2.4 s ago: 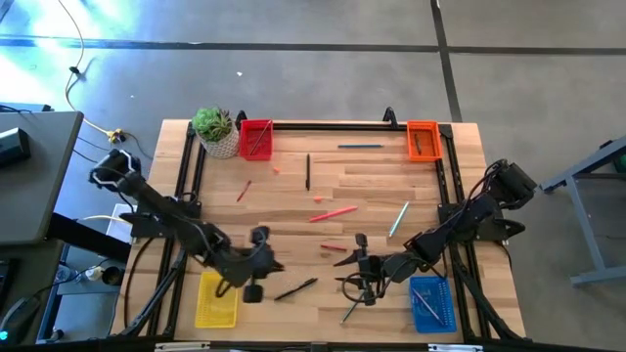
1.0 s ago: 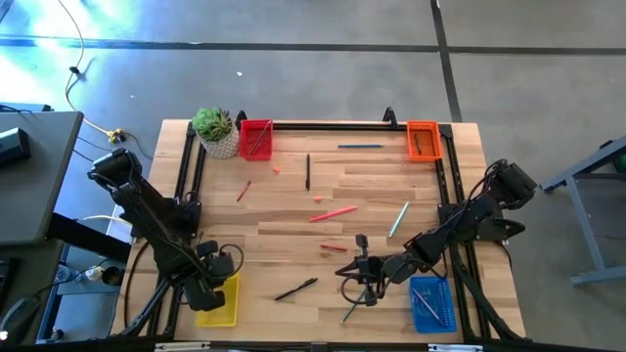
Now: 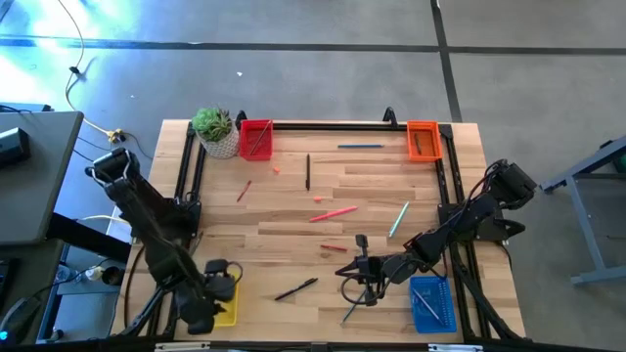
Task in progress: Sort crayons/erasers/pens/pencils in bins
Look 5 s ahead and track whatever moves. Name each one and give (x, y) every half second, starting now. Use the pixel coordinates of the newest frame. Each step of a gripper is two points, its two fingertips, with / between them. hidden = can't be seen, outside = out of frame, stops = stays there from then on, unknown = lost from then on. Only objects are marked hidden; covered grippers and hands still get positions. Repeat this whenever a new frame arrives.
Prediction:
dark green pencil: (353, 307) (353, 307) (353, 307) (353, 307) (354, 307) (353, 307) (349, 302) (344, 292) (337, 280) (324, 279) (305, 279)
robot's left gripper: (229, 304)/(227, 312) (273, 303)/(272, 303) (299, 273)/(299, 273) (303, 270)/(303, 270) (303, 270)/(303, 270) (295, 258)/(295, 258) (293, 252)/(293, 252) (291, 253)/(291, 253) (289, 250)/(289, 255) (283, 248)/(282, 258) (278, 242)/(278, 253)
robot's right gripper: (336, 274)/(336, 274) (336, 274)/(336, 274) (344, 283)/(344, 283) (360, 300)/(357, 291) (363, 301)/(360, 292) (363, 297)/(361, 292) (360, 292)/(359, 290) (356, 288)/(356, 287) (352, 279)/(352, 278) (338, 277)/(338, 276) (313, 278)/(313, 278)

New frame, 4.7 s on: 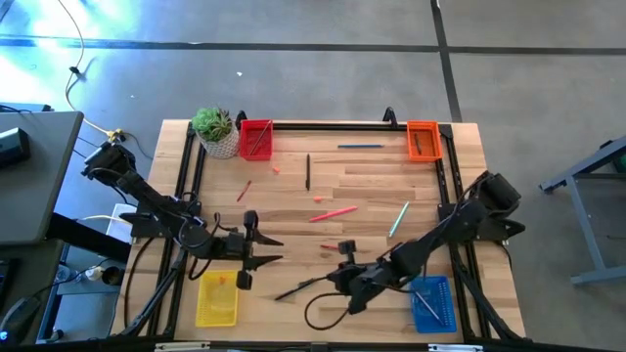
dark green pencil: (319, 279) (295, 279) (278, 256) (274, 238) (276, 226) (292, 223) (285, 231) (278, 239) (277, 213) (273, 163) (270, 120)
robot's left gripper: (283, 246)/(283, 257) (272, 238)/(272, 249) (267, 230)/(267, 241) (260, 226)/(260, 237) (258, 227)/(258, 238) (269, 220)/(269, 230) (280, 237)/(278, 247) (282, 241)/(281, 243) (281, 220)/(281, 220) (270, 149)/(270, 149) (267, 116)/(267, 116)
robot's right gripper: (328, 277)/(328, 276) (303, 280)/(302, 279) (281, 255)/(281, 255) (272, 239)/(272, 239) (283, 220)/(283, 220) (292, 229)/(292, 229) (280, 238)/(280, 238) (280, 240)/(280, 240) (278, 230)/(278, 225) (281, 228)/(281, 225) (281, 222)/(281, 222)

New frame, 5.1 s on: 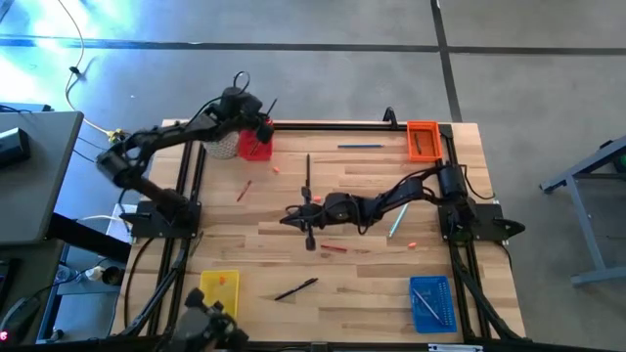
dark green pencil: (269, 111) (269, 121) (267, 127) (264, 132) (262, 137) stops
robot's left gripper: (268, 116)/(268, 116) (266, 125)/(266, 125) (266, 130)/(266, 130) (266, 131)/(267, 131) (264, 129)/(266, 131) (275, 127)/(275, 127) (285, 181)/(285, 181) (279, 209)/(279, 209) stops
robot's right gripper: (281, 223)/(281, 223) (282, 226)/(282, 226) (283, 227)/(283, 227) (283, 227)/(283, 227) (283, 227)/(283, 227) (285, 227)/(285, 227) (310, 226)/(310, 226) (326, 210)/(326, 210) (342, 217)/(342, 212) (342, 246)/(342, 236) (343, 251)/(344, 241)

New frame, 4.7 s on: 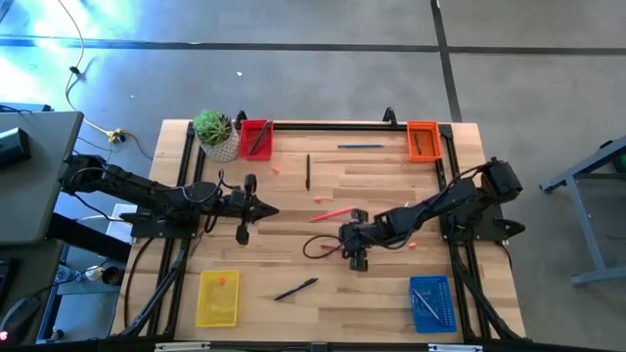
red crayon: (334, 247) (335, 248) (333, 238) hidden hidden hidden hidden hidden hidden (415, 147) (415, 147)
robot's right gripper: (343, 249)/(343, 239) (343, 250)/(344, 242) (344, 236)/(344, 235) (349, 222)/(349, 221) (405, 165)/(406, 164) (418, 146)/(419, 146) (416, 148)/(418, 147) (416, 150)/(423, 148) (399, 155)/(399, 155) (359, 191)/(359, 191) (382, 238)/(382, 237)

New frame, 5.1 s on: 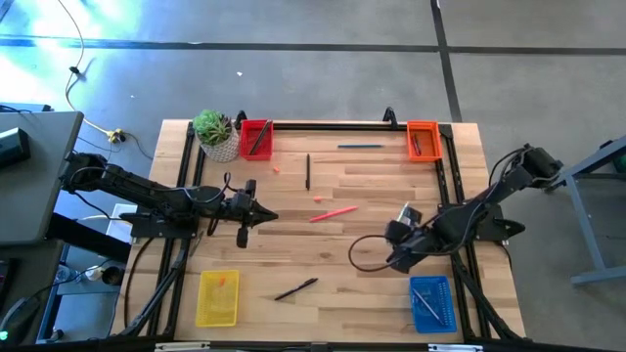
light blue pen: (399, 219) hidden (399, 219) (402, 221) (401, 222) (394, 230) (407, 267) hidden hidden hidden hidden
robot's right gripper: (389, 241)/(389, 240) (392, 238)/(391, 226) (398, 236)/(394, 226) (395, 231)/(394, 225) (390, 220)/(390, 219) (381, 222)/(382, 221) (401, 265)/(403, 264) (423, 292)/(425, 290) (427, 296)/(429, 295) (426, 297)/(428, 295) (436, 300)/(442, 293)

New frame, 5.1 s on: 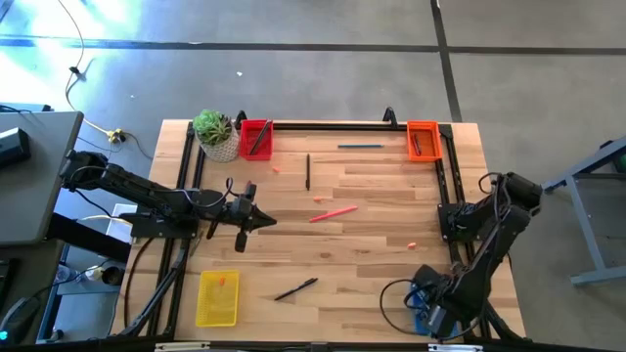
black pen: (296, 289) (296, 289) (296, 289) (296, 289) (296, 289) (296, 289) (297, 297) (302, 288) (305, 281) (306, 279) (305, 268)
robot's left gripper: (277, 223)/(277, 223) (275, 232)/(275, 232) (273, 257)/(273, 257) (282, 284)/(282, 284) (288, 294)/(287, 297) (286, 290)/(285, 300) (281, 293)/(280, 295) (284, 288)/(284, 289) (292, 277)/(292, 277) (293, 277)/(293, 277) (295, 272)/(295, 273)
robot's right gripper: (434, 298)/(440, 291) (385, 272)/(385, 272) (342, 257)/(342, 257) (341, 253)/(341, 253) (341, 253)/(341, 253) (341, 251)/(341, 251) (341, 251)/(341, 251) (336, 263)/(336, 257) (333, 275)/(333, 258) (339, 270)/(339, 252) (327, 262)/(327, 243)

